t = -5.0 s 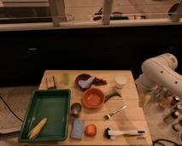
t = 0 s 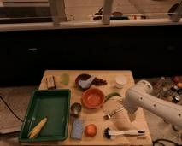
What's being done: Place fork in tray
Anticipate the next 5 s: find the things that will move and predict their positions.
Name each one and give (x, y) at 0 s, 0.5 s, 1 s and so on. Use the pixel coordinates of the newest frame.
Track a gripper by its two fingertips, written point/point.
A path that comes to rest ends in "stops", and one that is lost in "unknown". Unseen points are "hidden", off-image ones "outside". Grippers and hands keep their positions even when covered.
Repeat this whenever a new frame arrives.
robot's right gripper: (132, 121)/(119, 103) (131, 121)/(118, 104) (131, 122)/(118, 106) (130, 123)/(117, 107) (130, 123)/(116, 107) (129, 124)/(116, 108) (128, 124)/(115, 108) (128, 124)/(115, 108) (127, 124)/(114, 109) (126, 123)/(113, 109) (121, 119)/(116, 112)

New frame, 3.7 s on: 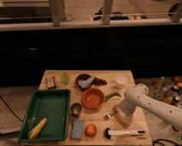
metal fork: (115, 112) (115, 112) (115, 112) (114, 112) (113, 112) (112, 112) (111, 112) (110, 112) (109, 112) (108, 111) (106, 111)
robot's right gripper: (128, 124)/(115, 108) (127, 124)/(114, 109) (124, 122)/(114, 111) (120, 116)/(117, 114) (119, 116)/(119, 115) (120, 115)/(119, 114) (122, 113)/(121, 112) (123, 111)/(122, 110) (121, 112)/(120, 111) (118, 112)/(117, 111) (115, 110)/(114, 110)

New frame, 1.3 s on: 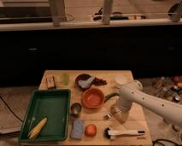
metal fork: (115, 112) (113, 112) (112, 112) (111, 112) (110, 112) (109, 112) (108, 111) (107, 111) (106, 111) (105, 111) (104, 111)
robot's right gripper: (121, 119)/(116, 112) (120, 116)/(119, 115) (119, 116)/(119, 115) (121, 114)/(120, 113) (123, 112)/(122, 111) (121, 113)/(120, 112) (118, 112)/(117, 111) (116, 111)/(115, 110) (110, 110)/(109, 109) (108, 110)/(107, 109) (106, 110)/(105, 109)

